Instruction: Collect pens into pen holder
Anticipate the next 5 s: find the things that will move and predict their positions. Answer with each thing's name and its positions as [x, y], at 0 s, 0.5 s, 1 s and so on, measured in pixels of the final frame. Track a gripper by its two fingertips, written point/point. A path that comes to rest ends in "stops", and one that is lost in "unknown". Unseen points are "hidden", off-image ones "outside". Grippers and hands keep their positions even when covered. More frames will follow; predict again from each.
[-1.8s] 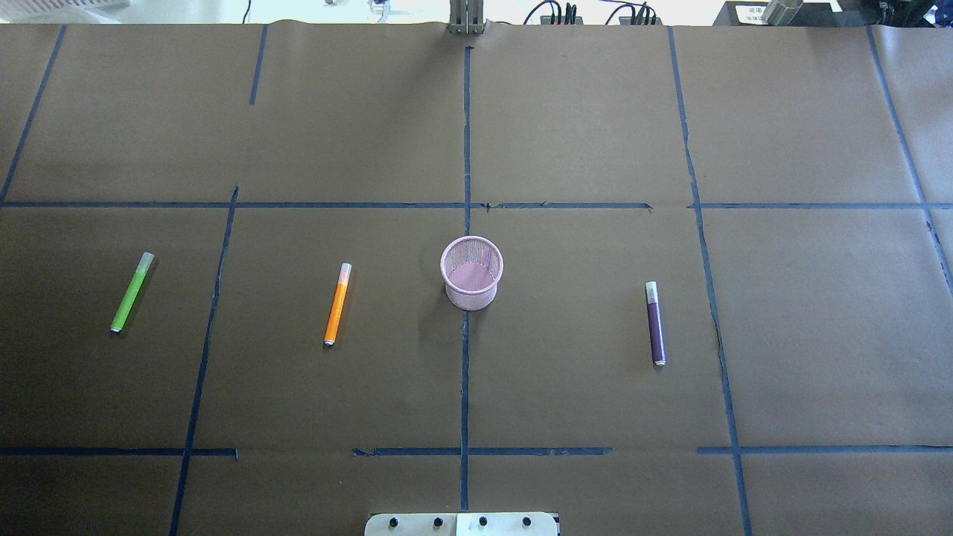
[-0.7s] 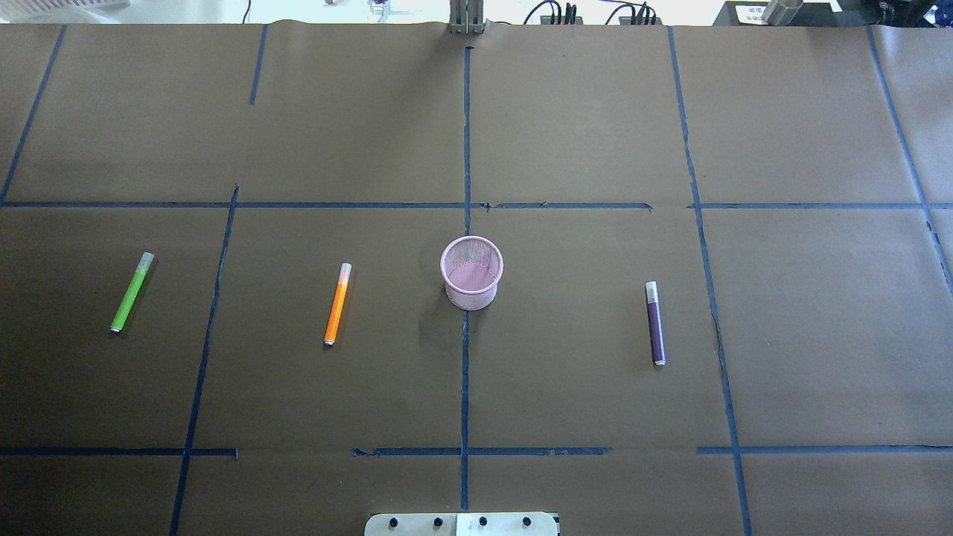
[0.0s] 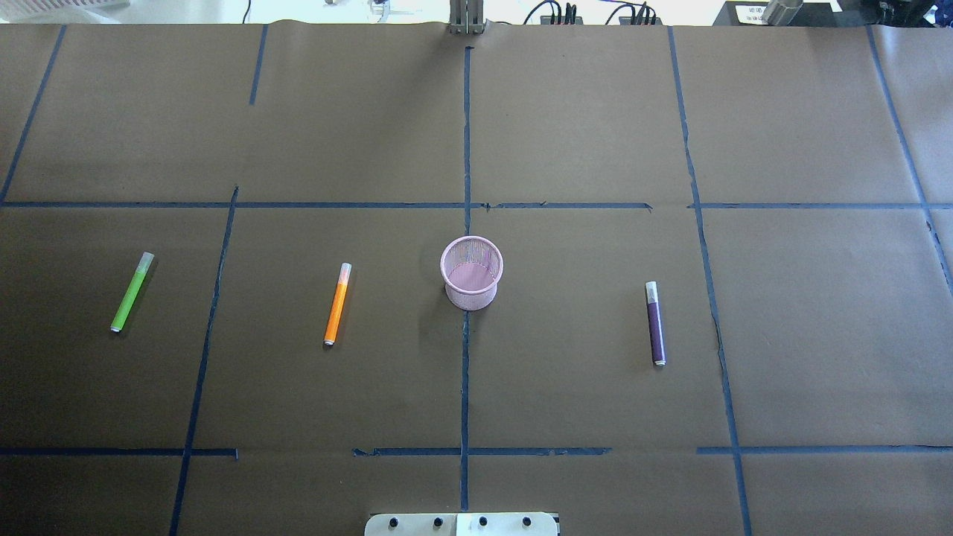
green pen: [133, 292] [133, 292] [133, 292] [133, 292] [133, 292] [135, 290] [137, 289] [200, 243] [307, 213] [420, 203] [475, 199]
robot's left gripper: outside outside [62, 256]/[110, 272] [104, 266]/[147, 282] [120, 280]/[148, 290] [127, 283]/[145, 290] [138, 281]/[147, 285] [195, 241]/[203, 246] [307, 200]/[317, 205] [418, 195]/[429, 200] [474, 188]/[486, 193]

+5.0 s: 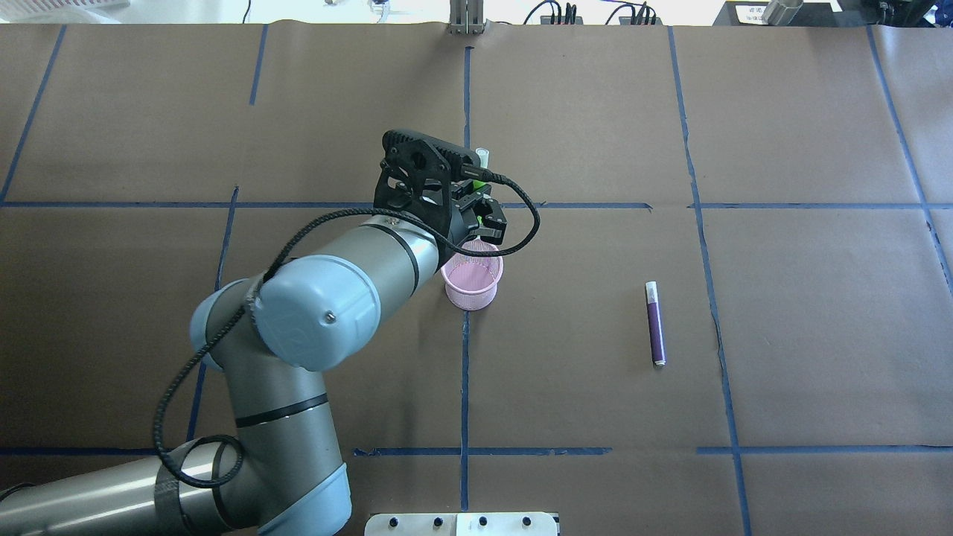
green pen: [476, 199] [476, 223] [479, 247] hidden hidden [466, 275] stops
robot's left gripper: [474, 188]/[485, 193] [475, 207]/[486, 211] [478, 231]/[490, 235] [459, 224]/[513, 245] [440, 196]/[502, 217] [349, 167]/[405, 186] [265, 183]/[317, 199] [204, 196]/[257, 204] [165, 207]/[222, 213] [144, 217]/[203, 227] [143, 217]/[202, 227]

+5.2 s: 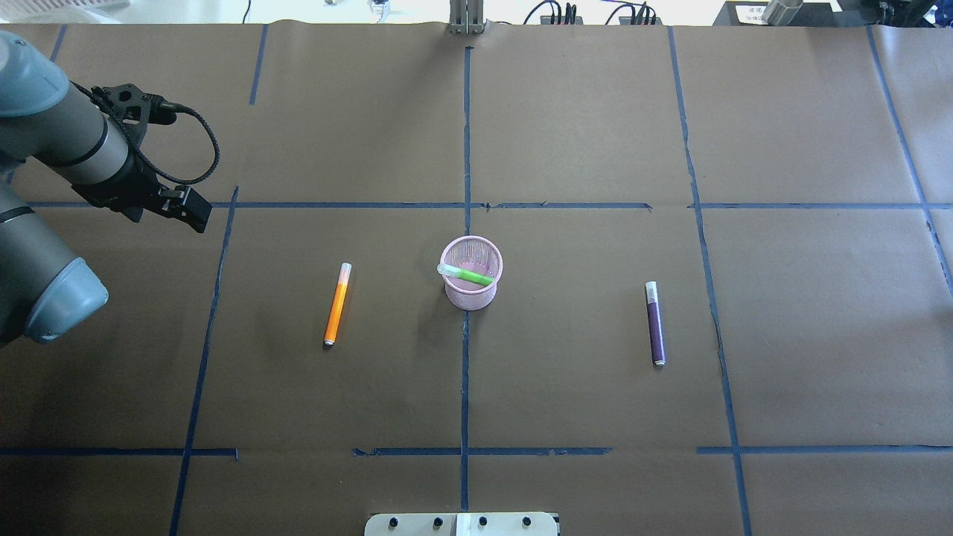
yellow pen: hidden hidden hidden [904, 244] [811, 238] [671, 222] [566, 223] [515, 237] [498, 241] hidden hidden
robot's left gripper: [142, 217]/[202, 227] [142, 217]/[201, 228] [142, 217]/[201, 227] [139, 220]/[198, 230] [134, 226]/[193, 236] [134, 226]/[193, 235] [129, 230]/[189, 239] [127, 232]/[187, 241] [128, 231]/[187, 240] [128, 230]/[188, 240] [141, 228]/[200, 237]
robot's right gripper: outside outside outside [944, 245]/[952, 244] [798, 226]/[806, 227] [659, 208]/[668, 209] [553, 213]/[563, 214] [508, 233]/[519, 233] [491, 232]/[503, 233] [474, 228]/[491, 229] [437, 233]/[496, 234]

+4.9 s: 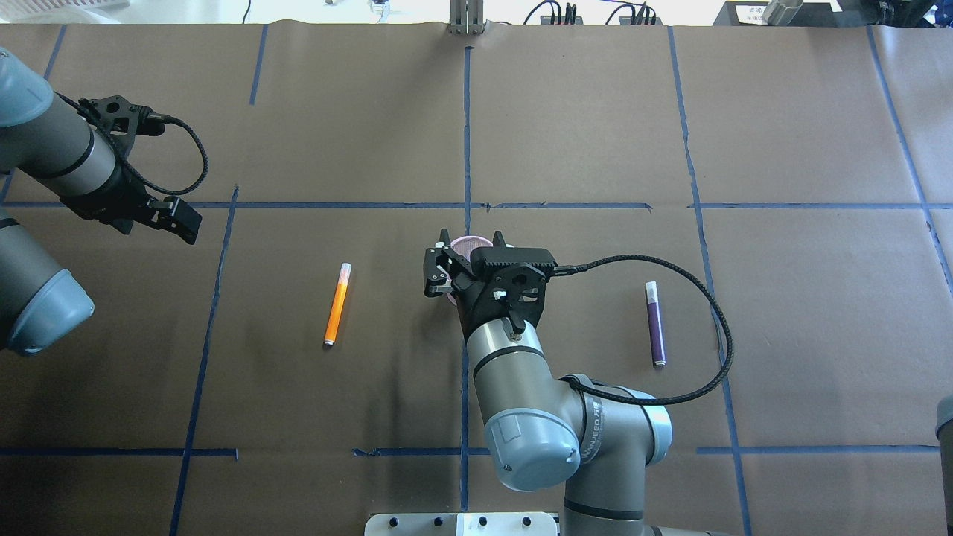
orange pen: [338, 304] [338, 304] [338, 304] [338, 304] [338, 304] [338, 304] [338, 304] [338, 304] [345, 292] [353, 279] [397, 237]
robot's left gripper: [133, 229]/[193, 238] [191, 234]/[247, 245] [262, 272]/[317, 282] [299, 285]/[355, 292] [317, 290]/[367, 293] [322, 293]/[360, 296] [323, 294]/[357, 297] [330, 296]/[351, 298] [336, 297]/[346, 297] [349, 273]/[360, 274] [391, 228]/[402, 229]
robot's right gripper: [446, 232]/[494, 234] [460, 232]/[525, 231] [571, 242]/[631, 242] [693, 232]/[749, 241] [818, 246]/[873, 250] [897, 256]/outside [942, 268]/outside [946, 269]/outside [948, 271]/outside stops

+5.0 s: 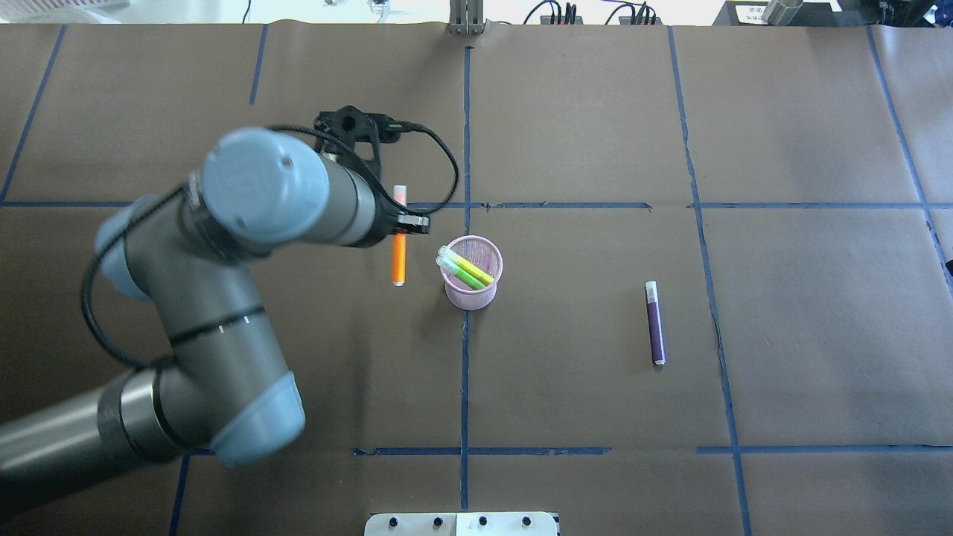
orange pen: [399, 235] [454, 228] [472, 235] [477, 245] [470, 259] stops
robot's left gripper: [395, 228]/[407, 229] [449, 218]/[461, 220] [469, 220]/[480, 221] [463, 224]/[491, 227] [448, 203]/[510, 209] [372, 190]/[428, 196] [280, 209]/[331, 215] [227, 225]/[279, 230] [223, 227]/[275, 232] [205, 227]/[260, 231] [197, 227]/[253, 231]
robot's right gripper: [952, 271]/outside [952, 271]/outside [952, 272]/outside [950, 271]/outside [948, 271]/outside [891, 273]/[952, 270] [741, 279]/[799, 284] [628, 290]/[683, 302] [616, 313]/[667, 322] [620, 312]/[664, 320] [635, 308]/[656, 312]

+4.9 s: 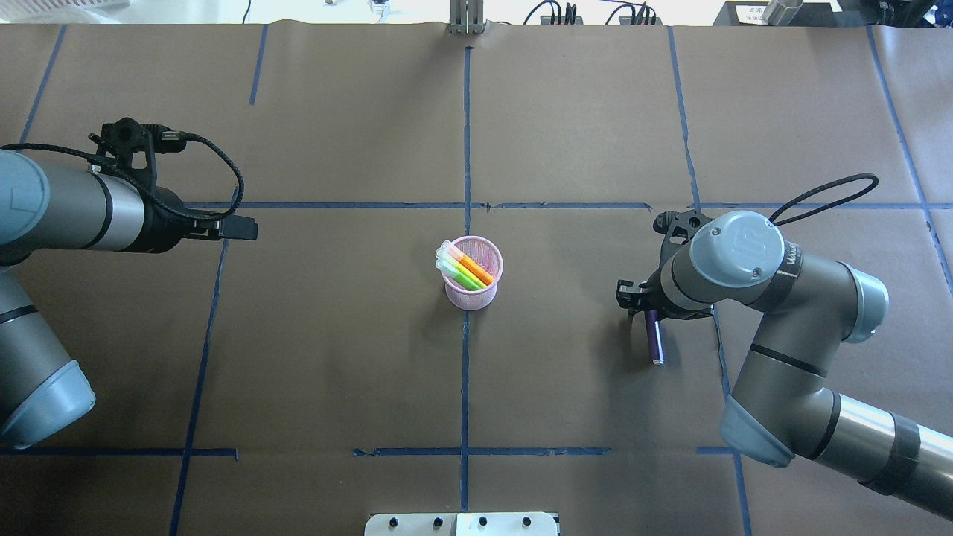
purple pen: [652, 322] [646, 317] [639, 307] [582, 263] [530, 234] [502, 221] [489, 224] [482, 232] hidden [466, 264] [466, 264]
robot's left gripper: [197, 227]/[254, 231] [195, 227]/[251, 232] [187, 226]/[244, 231] [124, 222]/[182, 237] [47, 226]/[106, 249] [4, 240]/[62, 264] outside/[58, 269] [2, 244]/[60, 267] [1, 243]/[60, 266] outside/[46, 262] outside/[5, 249]
robot's right gripper: [631, 309]/[658, 314] [641, 308]/[650, 310] [634, 295]/[644, 297] [583, 246]/[594, 248] [521, 231]/[532, 234] [495, 212]/[507, 214] [490, 201]/[501, 204] [480, 215]/[492, 216] [465, 225]/[511, 230] [499, 225]/[564, 228] [601, 196]/[663, 201]

